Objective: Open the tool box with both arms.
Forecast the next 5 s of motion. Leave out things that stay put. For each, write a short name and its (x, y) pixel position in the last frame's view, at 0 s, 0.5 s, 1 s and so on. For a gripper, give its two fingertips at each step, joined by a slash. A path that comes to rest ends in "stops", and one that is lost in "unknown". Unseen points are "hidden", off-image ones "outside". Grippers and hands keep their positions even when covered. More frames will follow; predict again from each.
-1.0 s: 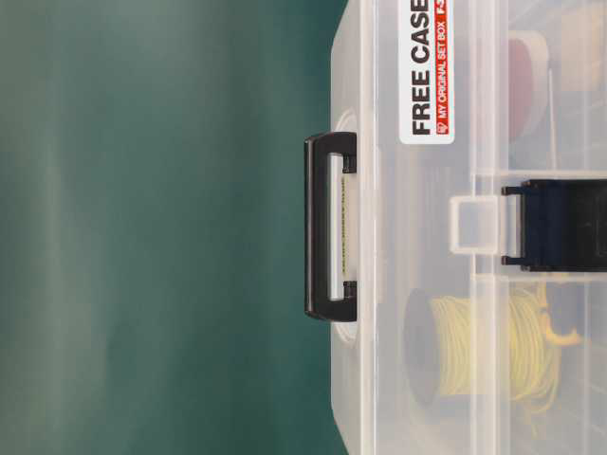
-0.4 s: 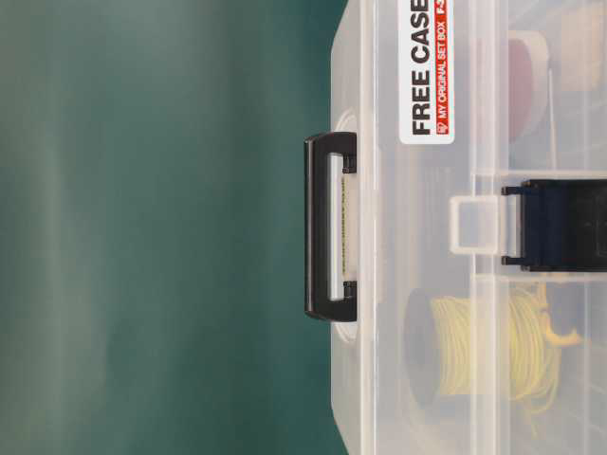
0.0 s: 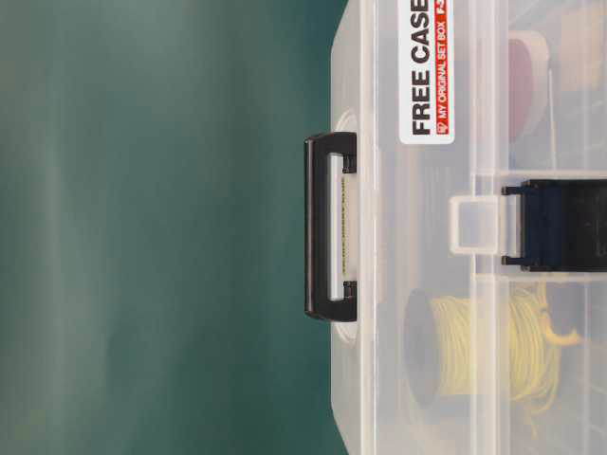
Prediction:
translucent plastic toolbox lid: (415, 226) (415, 226) (415, 226) (388, 226) (360, 227) (332, 228) (306, 228) (293, 229) (294, 232) (298, 234) (301, 233)
left gripper: outside outside outside outside outside outside outside outside outside (260, 426)/(271, 428) (272, 438)/(283, 441)
right gripper: outside outside outside outside outside outside outside (262, 19)/(271, 16) (261, 36)/(272, 34) (261, 53)/(273, 51) (265, 48)/(275, 46)

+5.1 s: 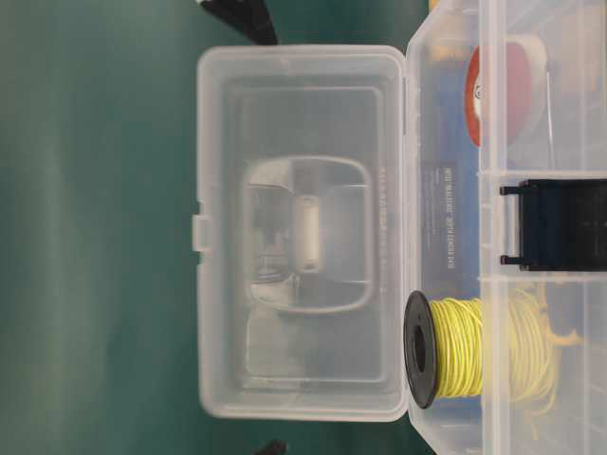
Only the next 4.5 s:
translucent plastic toolbox lid: (302, 233) (319, 233) (332, 233) stops
right gripper: (266, 46)/(276, 45) (259, 22)/(267, 21) (253, 3)/(260, 2) outside outside outside outside outside outside outside

